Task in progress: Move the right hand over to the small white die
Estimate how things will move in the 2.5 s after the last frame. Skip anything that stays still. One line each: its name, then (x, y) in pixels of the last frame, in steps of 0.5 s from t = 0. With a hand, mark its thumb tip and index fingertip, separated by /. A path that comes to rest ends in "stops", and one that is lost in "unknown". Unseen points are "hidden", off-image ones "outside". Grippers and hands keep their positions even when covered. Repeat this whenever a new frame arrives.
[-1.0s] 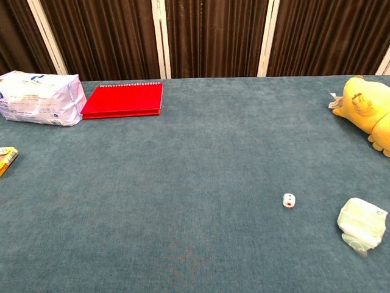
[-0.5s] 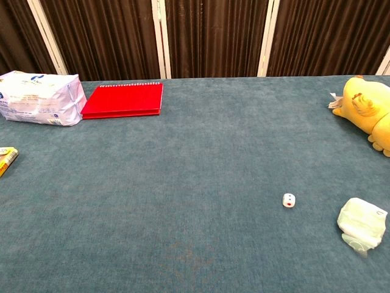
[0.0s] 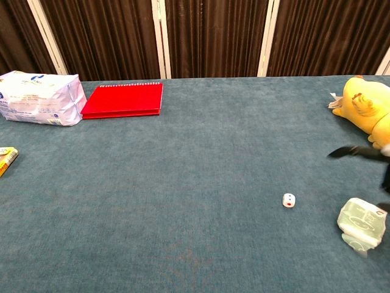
right robot hand: (378, 205)/(328, 156) (333, 231)/(285, 187) (333, 238)/(283, 194) (339, 240)/(289, 197) (341, 248)/(288, 201) (345, 254)/(288, 206)

